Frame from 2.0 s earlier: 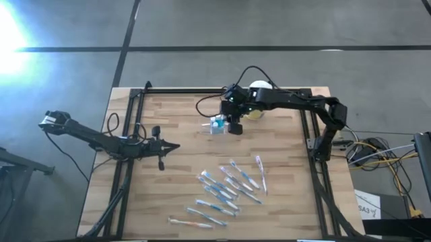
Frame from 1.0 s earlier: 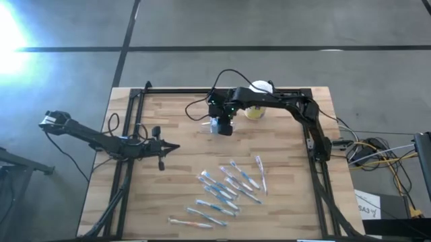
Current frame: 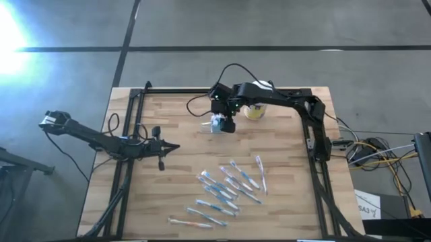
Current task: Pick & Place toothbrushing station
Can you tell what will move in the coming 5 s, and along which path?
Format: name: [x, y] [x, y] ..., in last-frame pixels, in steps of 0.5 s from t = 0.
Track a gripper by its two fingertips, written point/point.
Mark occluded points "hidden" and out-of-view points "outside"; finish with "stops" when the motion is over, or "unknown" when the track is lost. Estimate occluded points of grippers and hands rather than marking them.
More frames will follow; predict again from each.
robot's left gripper: [180, 146]/[180, 147] [179, 145]/[179, 145] [177, 141]/[177, 142] [177, 138]/[177, 139] [177, 138]/[177, 138] [176, 136]/[176, 136] [177, 138]/[177, 138] [176, 138]/[176, 138] [176, 139]/[176, 139] [173, 138]/[173, 138] [168, 136]/[168, 137]
robot's right gripper: [220, 123]/[220, 114] [223, 124]/[222, 117] [241, 119]/[241, 118] [249, 120]/[249, 120] [248, 126]/[247, 120] [252, 138]/[248, 128] [251, 142]/[249, 137] [252, 154]/[252, 153] [255, 165]/[254, 165] [259, 163]/[259, 163] [267, 154]/[267, 154]

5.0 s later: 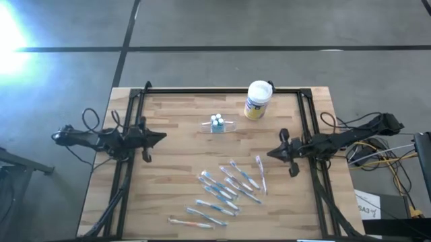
purple and white toothbrush: [262, 174] [262, 174] [262, 174] [262, 174] [262, 174] [261, 174] [262, 173] [258, 166] [242, 160] [224, 156] [219, 154]
robot's left gripper: [168, 136]/[168, 136] [167, 137]/[167, 137] [167, 138]/[167, 138] [168, 140]/[168, 141] [168, 141]/[168, 142] [168, 141]/[168, 142] [168, 141]/[168, 142] [168, 142]/[168, 142] [171, 141]/[171, 144] [175, 141]/[175, 149] [184, 141]/[184, 149]
robot's right gripper: [267, 155]/[267, 154] [266, 155]/[266, 155] [262, 170]/[262, 170] [263, 170]/[263, 169] [259, 178]/[263, 172] [259, 174]/[264, 167] [260, 174]/[263, 169] [258, 165]/[258, 165] [234, 162]/[234, 161] [216, 156]/[216, 156] [216, 150]/[216, 150]

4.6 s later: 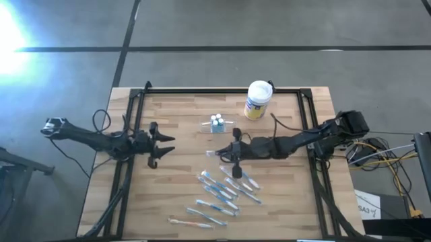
purple and white toothbrush: [220, 155] [219, 153] [218, 152] [218, 151] [218, 151] [218, 151] [214, 149] [202, 135] [189, 116] [199, 110] [203, 112]
robot's left gripper: [177, 141]/[177, 149] [188, 141]/[188, 149] [200, 142]/[200, 154] [210, 143]/[210, 155] [212, 141]/[213, 154] [216, 142]/[217, 150] [217, 146]/[217, 147] [192, 126]/[192, 127] [191, 110]/[191, 110] [204, 105]/[204, 106] [207, 108]/[207, 108]
robot's right gripper: [215, 153]/[215, 153] [216, 150]/[216, 149] [216, 148]/[216, 148] [216, 148]/[216, 147] [216, 147]/[216, 147] [216, 147]/[216, 147] [217, 149]/[217, 147] [232, 150]/[232, 144] [242, 151]/[242, 151] stops

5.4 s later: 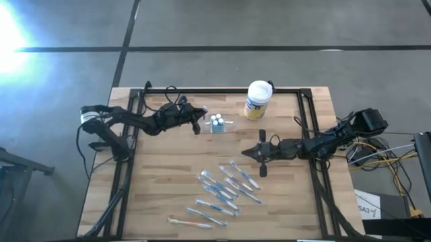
robot's left gripper: [208, 110]/[208, 110] [205, 108]/[208, 111] [198, 103]/[203, 111] [170, 110]/[171, 119] [166, 128]/[166, 128] [170, 135]/[170, 135] stops
robot's right gripper: [241, 153]/[241, 153] [241, 153]/[241, 153] [241, 153]/[241, 153] [241, 153]/[241, 153] [241, 152]/[241, 152] [247, 148]/[247, 147] [262, 137]/[262, 137] [261, 146]/[260, 136] [261, 153]/[259, 132] [259, 148]/[258, 138] [259, 150]/[259, 150]

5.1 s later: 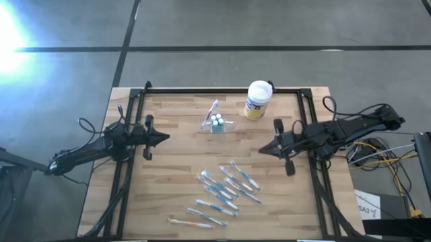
blue and white toothbrush: [245, 175] [245, 175] [245, 175] [245, 175] [245, 175] [244, 175] [243, 172] [240, 167] [236, 162] [246, 159] [261, 147]
robot's right gripper: [259, 152]/[259, 152] [258, 166]/[258, 166] [253, 170]/[253, 170] [250, 173]/[251, 169] [244, 176]/[246, 169] [245, 180]/[247, 172] [244, 178]/[245, 173] [240, 169]/[241, 169] [239, 163]/[239, 163] [246, 160]/[246, 159] [260, 147]/[260, 147]

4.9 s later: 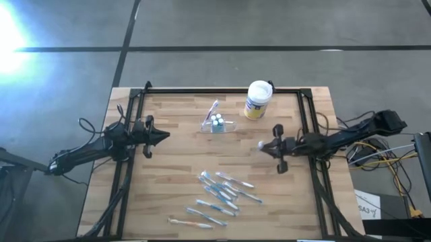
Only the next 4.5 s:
blue and white toothbrush: [260, 147] [268, 145] [271, 145] [272, 143] [273, 141] [273, 141] [273, 140] [274, 137] [274, 134] [275, 132]
robot's left gripper: [170, 135]/[170, 136] [171, 135]/[171, 136] [171, 136]/[171, 136] [169, 126]/[169, 127] [169, 120]/[169, 121] [198, 117]/[198, 124] [236, 111]/[235, 123] [264, 119]/[263, 130] [275, 124]/[274, 135] [275, 123]/[274, 133]
robot's right gripper: [258, 148]/[258, 148] [269, 145]/[269, 144] [269, 144]/[269, 144] [269, 143]/[269, 142] [271, 141]/[271, 141] [272, 140]/[272, 140] [272, 138]/[272, 138] [272, 134]/[272, 134] stops

